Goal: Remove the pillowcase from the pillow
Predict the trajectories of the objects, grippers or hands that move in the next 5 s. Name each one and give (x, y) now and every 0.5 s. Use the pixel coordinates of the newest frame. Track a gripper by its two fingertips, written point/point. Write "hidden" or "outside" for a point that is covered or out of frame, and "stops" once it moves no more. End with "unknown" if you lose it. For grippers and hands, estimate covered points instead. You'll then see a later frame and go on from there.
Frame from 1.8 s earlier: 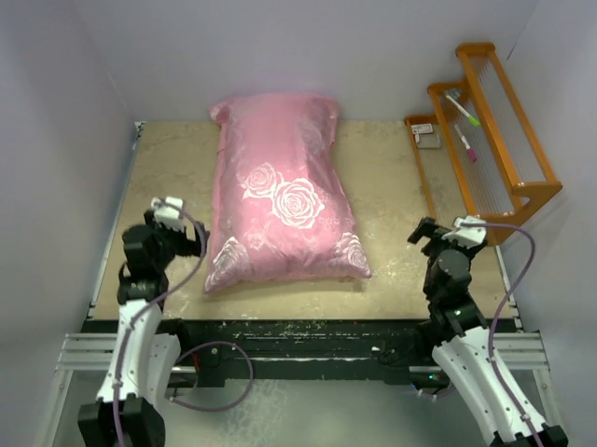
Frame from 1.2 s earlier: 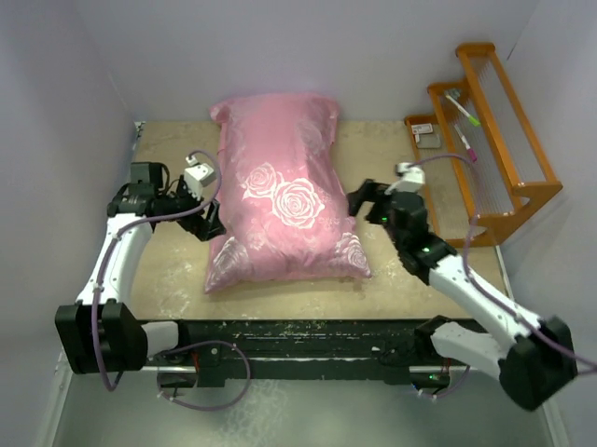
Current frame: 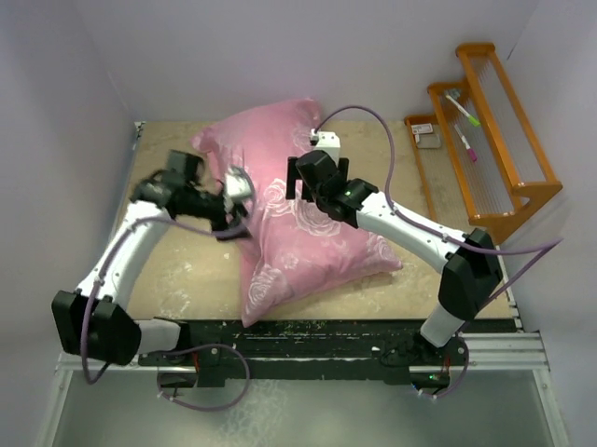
pink rose-patterned pillowcase: (291, 212) (293, 218) (303, 222) (312, 222) (312, 222) (309, 226) (273, 218) (284, 200) (290, 187) (285, 183) (274, 174)
robot's left gripper: (251, 219)/(253, 237) (184, 163)/(199, 169) (189, 155)/(205, 162) (204, 174)/(218, 183) (203, 159)/(219, 172) (205, 183)/(205, 183) (163, 211)/(163, 211) (207, 201)/(207, 201) (208, 166)/(208, 166) (201, 158)/(201, 158) (191, 132)/(205, 152)
robot's right gripper: (293, 185)/(327, 185) (256, 234)/(285, 224) (323, 232)/(344, 235) (315, 228)/(345, 228) (319, 228)/(354, 229) (324, 237)/(359, 239) (295, 209)/(328, 206) (286, 203)/(320, 186) (284, 238)/(308, 204) (270, 206)/(289, 171) (245, 177)/(246, 176)

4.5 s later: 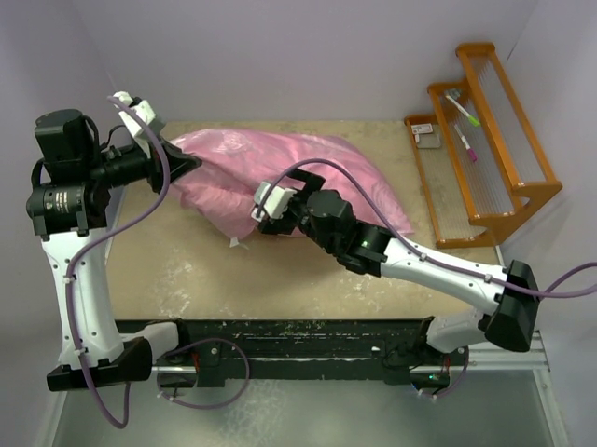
pink rose-patterned pillowcase: (285, 183) (274, 174) (264, 165) (252, 157) (241, 153) (249, 171) (259, 187) (249, 153) (228, 180) (219, 217) (244, 213)
robot's left gripper: (201, 158)/(201, 158) (191, 133)/(205, 151) (172, 133)/(204, 171) (160, 124)/(199, 164) (189, 158)/(214, 192) (180, 140)/(202, 160) (181, 135)/(181, 135) (161, 98)/(161, 98) (160, 98)/(160, 98) (171, 111)/(171, 111) (184, 126)/(184, 126)
robot's right gripper: (271, 207)/(290, 171) (245, 178)/(246, 177) (251, 141)/(252, 141) (255, 129)/(256, 129) (239, 128)/(240, 127) (223, 138)/(224, 138) (240, 141)/(241, 141) (265, 104)/(266, 104) (262, 84)/(281, 82) (211, 151)/(233, 127) (210, 167)/(218, 150)

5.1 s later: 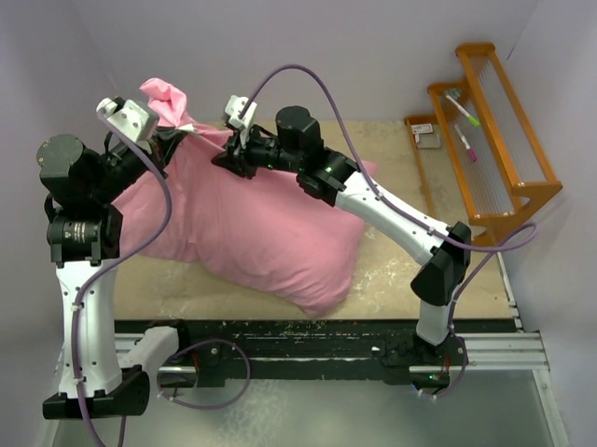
pink rose-patterned pillowcase: (248, 212) (268, 238) (272, 240) (269, 240) (265, 240) (263, 240) (263, 240) (263, 243) (248, 222) (222, 187) (207, 168)
white pillow: hidden (269, 238) (272, 240) (269, 240) (265, 240) (263, 240) (263, 240) (263, 243) (248, 222) (222, 187) (207, 168)
robot's left gripper: (185, 128)/(185, 128) (185, 156)/(206, 170) (204, 182)/(226, 195) (191, 181)/(195, 183) (161, 152)/(161, 152) (179, 146)/(179, 146) (179, 149)/(179, 149) (182, 153)/(182, 153) (169, 161)/(169, 161) (150, 120)/(150, 120) (115, 66)/(126, 71)
robot's right gripper: (212, 160)/(214, 156) (265, 192)/(266, 192) (264, 192)/(264, 192) (269, 207)/(269, 207) (277, 201)/(281, 199) (204, 156)/(216, 145) (199, 190)/(215, 175) (199, 193)/(216, 175) (213, 193)/(214, 192) (206, 142)/(206, 142) (182, 103)/(182, 103)

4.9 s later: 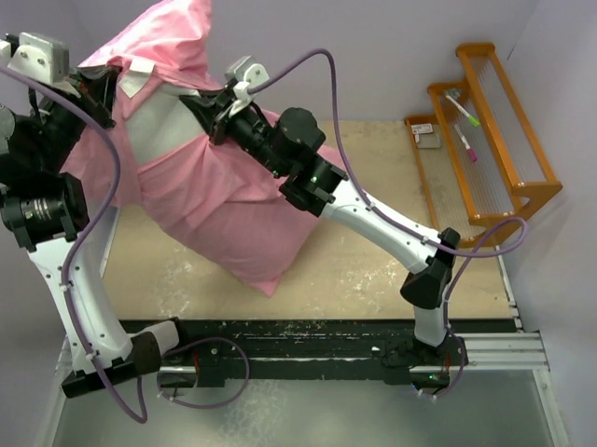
pink rose-patterned pillowcase: (204, 162) (220, 190) (236, 218) (220, 228) (216, 226) (222, 228) (227, 231) (238, 229) (266, 213) (295, 199) (294, 202)
white pillow: (204, 162) (220, 190) (236, 218) (222, 227) (218, 222) (224, 222) (229, 223) (239, 219) (268, 202) (297, 187) (295, 188)
robot's left gripper: (118, 63)/(118, 63) (142, 111)/(173, 137) (144, 112)/(175, 136) (152, 89)/(171, 102) (152, 85)/(152, 85) (165, 83)/(168, 84) (168, 97)/(172, 98) (180, 107)/(187, 108) (102, 32)/(153, 52) (75, 32)/(135, 55) (199, 96)/(229, 120)
robot's right gripper: (181, 94)/(182, 94) (182, 144)/(183, 143) (182, 145)/(182, 145) (166, 155)/(166, 155) (180, 170)/(181, 170) (170, 185)/(170, 184) (166, 218)/(166, 217) (252, 167)/(253, 166) (253, 119)/(254, 118) (279, 100)/(280, 99) (271, 95)/(272, 95)

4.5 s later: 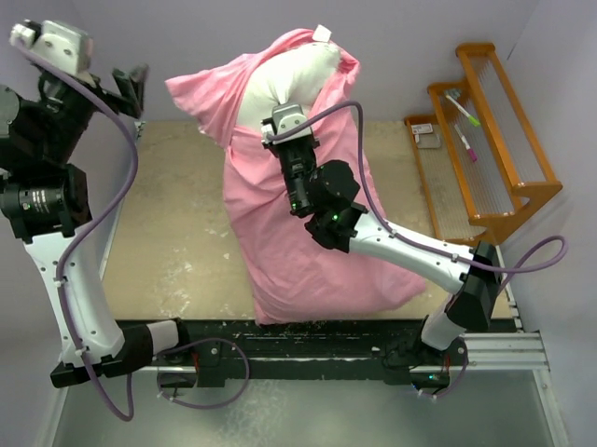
pink rose-patterned pillowcase: (298, 199) (293, 202) (289, 204) (285, 205) (288, 209) (292, 214) (295, 214) (297, 213) (299, 212) (308, 207) (316, 201)
white pillow: (299, 187) (295, 188) (290, 189) (285, 188) (288, 186) (292, 185) (291, 176) (288, 164) (285, 154) (292, 153) (298, 151)
robot's left gripper: (86, 37)/(144, 61) (200, 96)/(230, 119) (196, 98)/(216, 111) (183, 91)/(183, 91) (145, 69)/(145, 69) (177, 94)/(177, 94) (182, 109)/(189, 110) (197, 140)/(221, 158) (196, 116)/(217, 151) (190, 127)/(215, 157) (177, 143)/(206, 171)
robot's right gripper: (279, 100)/(280, 99) (269, 96)/(270, 96) (254, 108)/(255, 107) (262, 110)/(263, 110) (290, 118)/(291, 118) (332, 120)/(333, 120) (340, 116)/(341, 116) (331, 90)/(332, 90) (331, 82)/(332, 82) (333, 69)/(334, 68) (329, 66)/(329, 66)

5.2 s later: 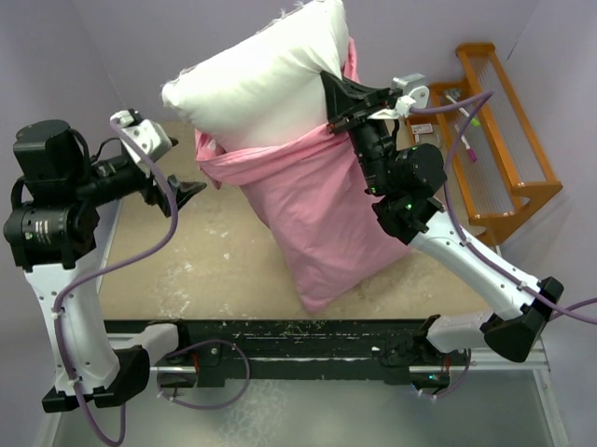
pink rose-patterned pillowcase: (318, 198) (320, 198) (320, 195) (285, 187) (233, 183) (233, 187) (233, 190) (235, 195) (237, 200) stops
white pillow: (299, 150) (303, 151) (305, 149) (282, 144) (249, 144) (258, 156) (267, 168) (271, 170) (275, 170) (278, 171) (282, 169)
robot's left gripper: (180, 141)/(206, 181) (164, 112)/(200, 135) (198, 107)/(218, 112) (202, 35)/(202, 35) (217, 70)/(217, 70) (241, 104)/(241, 104) (247, 118)/(247, 118) (240, 107)/(252, 137) (195, 113)/(217, 156) (193, 142)/(206, 179) (171, 101)/(200, 149)
robot's right gripper: (327, 68)/(328, 68) (328, 71)/(328, 71) (323, 79)/(324, 79) (304, 83)/(317, 78) (321, 80)/(350, 60) (261, 127)/(282, 96) (277, 120)/(305, 82) (273, 124)/(276, 119) (290, 108)/(290, 107) (285, 116)/(286, 114) (302, 104)/(303, 102)

